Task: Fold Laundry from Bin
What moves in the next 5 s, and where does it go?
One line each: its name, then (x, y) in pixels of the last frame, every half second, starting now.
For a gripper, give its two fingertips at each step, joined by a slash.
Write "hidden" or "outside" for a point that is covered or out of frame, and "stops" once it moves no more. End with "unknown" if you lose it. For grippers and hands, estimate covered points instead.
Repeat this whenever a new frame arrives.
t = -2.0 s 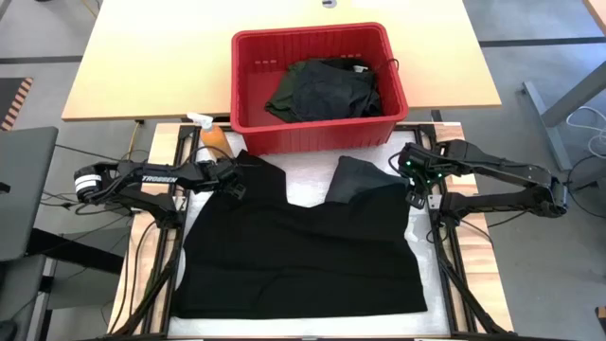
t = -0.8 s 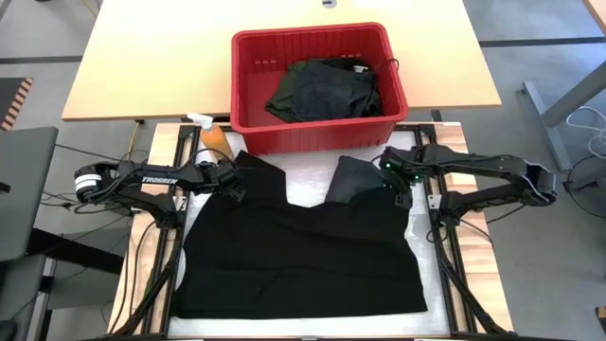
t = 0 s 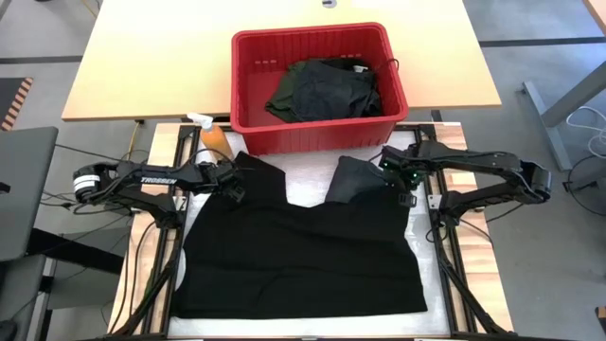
black cloth: (297, 250) (297, 250) (300, 250) (305, 243) (306, 256) (305, 262) (304, 267) (302, 272) (301, 274) stops
left gripper: (240, 166)/(241, 169) (233, 164)/(234, 167) (218, 173)/(218, 176) (207, 168)/(207, 170) (203, 211)/(201, 214) (201, 223)/(199, 225) (200, 234)/(197, 236) (198, 248)/(196, 249) (197, 265)/(194, 267) (196, 282)/(193, 284) (201, 278)/(188, 286)
right gripper: (386, 180)/(387, 184) (403, 177)/(404, 180) (421, 177)/(422, 180) (429, 179)/(430, 182) (429, 208)/(431, 211) (424, 222)/(426, 225) (419, 235)/(421, 238) (415, 249)/(417, 252) (413, 262)/(416, 265) (412, 276)/(415, 278) (405, 270)/(417, 280)

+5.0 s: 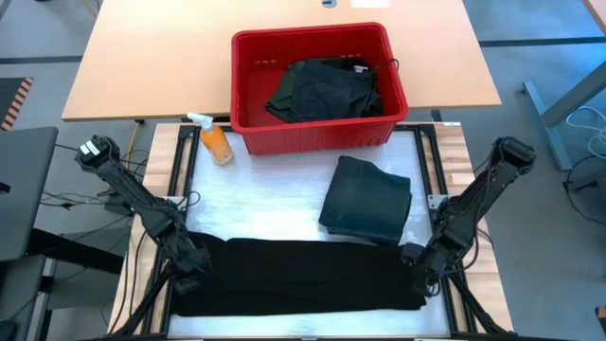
black cloth: (299, 276) (299, 276) (299, 276) (299, 274) (302, 267) (302, 267) (302, 267) (303, 267) (308, 266) stops
left gripper: (201, 278)/(188, 286) (206, 263)/(194, 272) (221, 251)/(214, 258) (234, 239)/(231, 243) (244, 224)/(243, 228) stops
right gripper: (405, 270)/(417, 280) (402, 259)/(416, 270) (402, 270)/(413, 279) (401, 274)/(411, 282) (399, 265)/(410, 275) (399, 266)/(409, 274) (399, 266)/(408, 273) (405, 265)/(409, 269) (410, 259)/(413, 262) (405, 258)/(415, 267) (407, 272)/(419, 281)

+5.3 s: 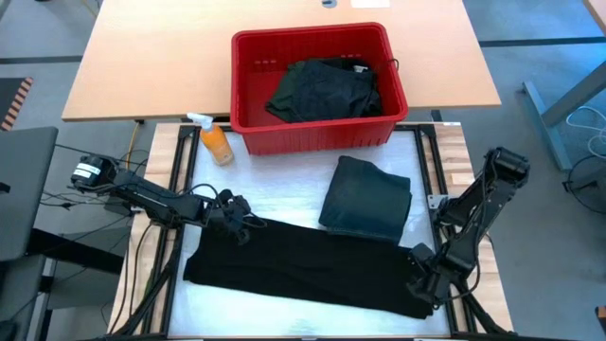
black cloth: (310, 265) (309, 264) (309, 263) (310, 262) (321, 264) (319, 264) (307, 264) (296, 264) (289, 262) stops
left gripper: (245, 223)/(243, 228) (247, 214)/(241, 226) (262, 219)/(257, 233) (293, 258)/(287, 269) (312, 266)/(307, 275) (306, 262)/(301, 272) (295, 254)/(287, 267) (276, 236)/(268, 249) (245, 199)/(239, 210) (236, 193)/(229, 208) (242, 206)/(233, 230)
right gripper: (410, 281)/(421, 290) (407, 284)/(416, 291) (406, 282)/(409, 285) (414, 269)/(417, 272) (426, 253)/(429, 255) (404, 246)/(407, 249) (362, 244)/(364, 247) (318, 238)/(320, 241) (274, 226)/(275, 229) (259, 210)/(262, 220) (264, 192)/(270, 213)

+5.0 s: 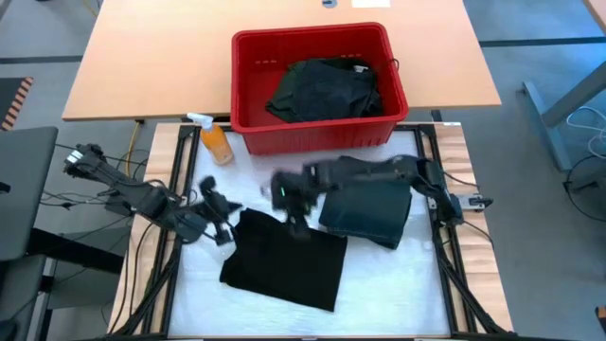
left gripper: (242, 206)/(233, 230) (271, 232)/(264, 249) (276, 251)/(269, 264) (267, 260)/(259, 270) (262, 259)/(255, 269) (255, 257)/(248, 267) (248, 253)/(241, 263) (244, 245)/(238, 255) (244, 239)/(237, 250) (244, 238)/(237, 249) (246, 244)/(239, 255)
right gripper: (264, 192)/(270, 213) (306, 242)/(311, 257) (323, 263)/(328, 275) (323, 264)/(328, 275) (323, 262)/(328, 274) (325, 264)/(330, 275) (325, 276)/(330, 287) (326, 281)/(332, 292) (333, 270)/(338, 282) (335, 263)/(340, 275) (333, 259)/(338, 272)

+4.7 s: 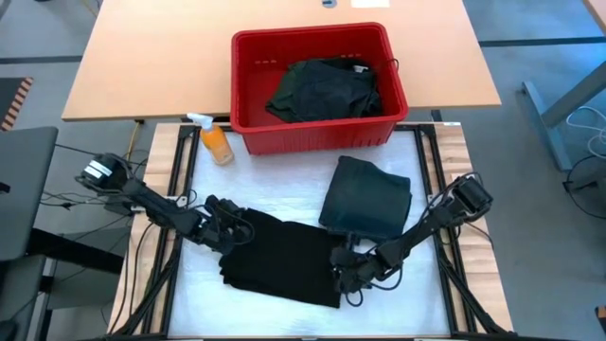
black cloth: (286, 260) (286, 260) (285, 260) (282, 262) (280, 263) (280, 263) (280, 263) (298, 272) (313, 275) (311, 274) (306, 272)
left gripper: (242, 238)/(236, 248) (248, 248)/(241, 260) (241, 269)/(236, 279) (236, 271)/(233, 285) (237, 273)/(235, 289) (247, 272)/(245, 283) (259, 264)/(257, 269) (279, 271)/(277, 275) (313, 279)/(311, 284) (298, 273)/(293, 285) (268, 264)/(262, 283)
right gripper: (334, 263)/(339, 276) (332, 256)/(337, 269) (329, 262)/(334, 275) (337, 271)/(335, 282) (340, 277)/(337, 287) (336, 278)/(335, 287) (333, 277)/(334, 282) (341, 275)/(342, 279) (341, 269)/(342, 273) (338, 266)/(339, 270) (334, 263)/(335, 267)

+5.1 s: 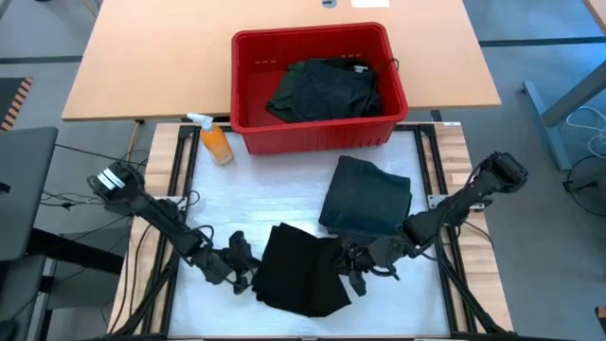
left gripper: (262, 262)/(256, 282) (277, 267)/(273, 282) (283, 263)/(278, 278) (282, 263)/(277, 277) (279, 262)/(275, 277) (266, 252)/(260, 270) (273, 278)/(268, 289) (273, 280)/(268, 291) (274, 261)/(271, 273) (291, 236)/(287, 247) (283, 251)/(278, 264)
right gripper: (333, 262)/(334, 266) (328, 253)/(329, 257) (312, 253)/(313, 257) (292, 250)/(295, 256) (295, 243)/(300, 259) (310, 277)/(314, 290) (313, 256)/(314, 273) (315, 248)/(316, 266) (314, 245)/(313, 259) (315, 260)/(314, 273) (315, 257)/(314, 270)

